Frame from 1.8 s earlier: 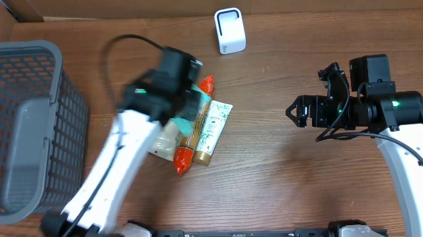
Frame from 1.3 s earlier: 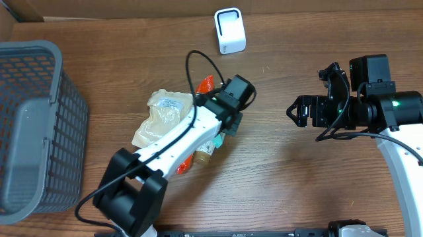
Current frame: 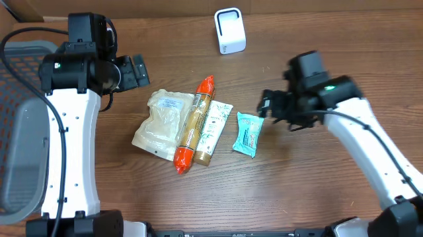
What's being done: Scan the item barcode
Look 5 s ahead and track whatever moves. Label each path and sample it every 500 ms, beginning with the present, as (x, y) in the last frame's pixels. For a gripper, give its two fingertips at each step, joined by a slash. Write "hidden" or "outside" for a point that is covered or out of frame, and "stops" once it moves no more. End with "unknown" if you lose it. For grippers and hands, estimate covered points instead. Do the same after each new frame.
teal wipes packet: (248, 134) (247, 135) (246, 135) (245, 136) (243, 136) (235, 127) (230, 119) (247, 138) stops
robot's right gripper: (257, 111)/(288, 118) (234, 121)/(262, 124) (232, 129)/(256, 130) (231, 139)/(250, 138) (243, 139)/(244, 139) (229, 123)/(229, 123) (239, 125)/(239, 125) (251, 138)/(252, 139) (267, 139)/(277, 144) (257, 132)/(257, 132) (256, 131)/(256, 131)

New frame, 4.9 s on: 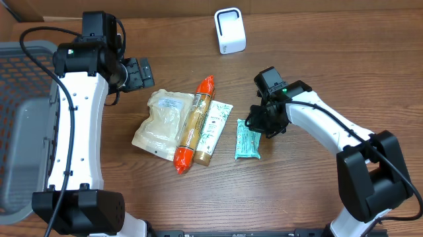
teal wipes packet: (249, 139) (244, 140) (244, 140) (244, 140) (247, 141) (250, 141) (252, 138) (251, 133) (251, 130) stops
robot's right gripper: (255, 130)/(255, 130) (251, 134)/(264, 136) (259, 120)/(259, 120) (249, 143)/(249, 143) (239, 145)/(254, 145) (234, 126)/(237, 126) (236, 156)/(238, 156) (261, 150)/(263, 150) (261, 124)/(272, 126) (266, 127)/(281, 132) (256, 129)/(267, 133)

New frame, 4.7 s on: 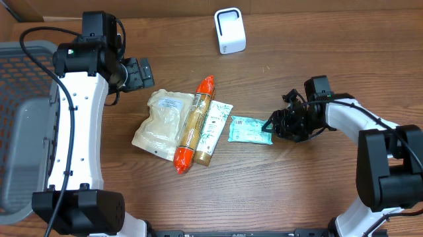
teal wipes packet: (251, 130) (245, 130) (243, 127) (249, 112) (255, 97) (252, 59) (247, 28) hidden (254, 18) (275, 25) (297, 32)
robot's right gripper: (263, 130)/(276, 135) (253, 133)/(261, 137) (253, 136)/(253, 136) (264, 123)/(264, 123) (272, 102)/(272, 102) (274, 70)/(274, 70) (250, 20)/(250, 20) (254, 16)/(254, 16) (251, 17)/(251, 17) (250, 22)/(250, 22) (302, 37)/(302, 37)

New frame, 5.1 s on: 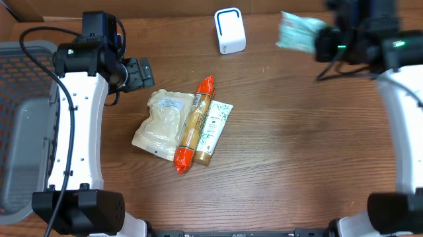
teal wipes packet: (301, 33) (348, 80) (358, 90) (367, 99) (373, 105) stops
white tube with gold cap: (212, 132) (212, 132) (212, 132) (212, 132) (212, 132) (212, 132) (212, 132) (216, 137) (253, 134) (280, 135) (281, 139)
robot's right gripper: (320, 47)/(320, 47) (360, 88)/(360, 88) (384, 105)/(384, 106) (379, 107)/(386, 125) (328, 85)/(348, 102) (229, 125)/(249, 131) (213, 134)/(227, 139) (210, 138)/(212, 139) (262, 144)/(264, 144) (290, 143)/(291, 143) (260, 150)/(275, 146)

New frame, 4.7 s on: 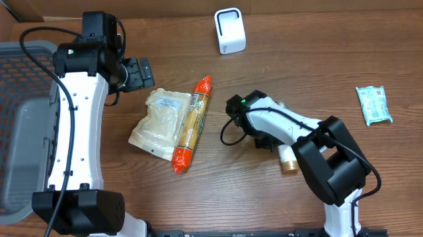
white tube with gold cap: (282, 138) (281, 139) (279, 141) (282, 139) (293, 134) (303, 129) (302, 130) (300, 121) (300, 121) (300, 121) (298, 124)
robot's right gripper: (280, 143)/(288, 141) (251, 147)/(267, 143) (260, 115)/(288, 115) (245, 158)/(265, 157) (271, 161)/(292, 162) (286, 138)/(307, 143) (295, 123)/(311, 145) (304, 125)/(311, 155) (304, 122)/(315, 151) (309, 109)/(312, 135) (302, 118)/(307, 128)

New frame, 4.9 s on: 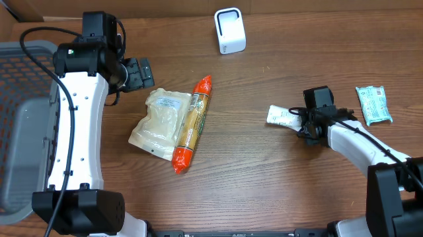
white tube with gold cap: (301, 122) (285, 133) (275, 140) (275, 140) (274, 138) (273, 132) (272, 126) (271, 125) (264, 120) (256, 114) (266, 36)
robot's right gripper: (306, 116)/(310, 133) (277, 128)/(288, 132) (275, 123)/(293, 125) (278, 140)/(293, 146) (271, 140)/(279, 145) (273, 144)/(273, 144) (273, 125)/(273, 125) (273, 130)/(274, 130) (270, 122)/(271, 122) (252, 121)/(252, 121) (267, 44)/(268, 44)

